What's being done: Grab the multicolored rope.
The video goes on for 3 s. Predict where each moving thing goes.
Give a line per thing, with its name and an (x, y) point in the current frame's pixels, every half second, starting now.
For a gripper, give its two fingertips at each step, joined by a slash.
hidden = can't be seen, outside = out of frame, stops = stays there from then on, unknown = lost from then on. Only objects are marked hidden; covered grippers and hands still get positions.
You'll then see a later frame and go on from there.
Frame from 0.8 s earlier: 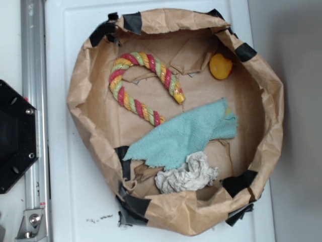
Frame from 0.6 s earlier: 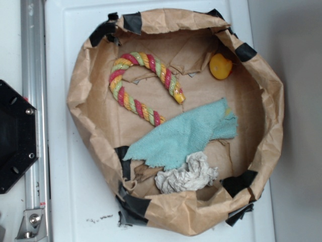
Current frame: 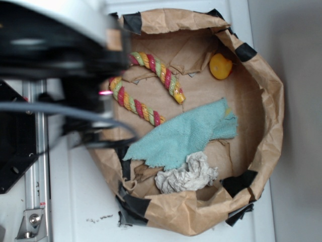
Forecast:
multicolored twisted rope: (145, 87) (145, 87) (145, 87) (145, 87) (145, 87) (145, 88) (144, 95)
black robot gripper: (98, 98)/(103, 58) (138, 82)/(149, 49) (138, 78)/(149, 47) (137, 74)/(148, 44) (139, 71)/(150, 42) (144, 71)/(152, 52) (143, 82)/(148, 69)

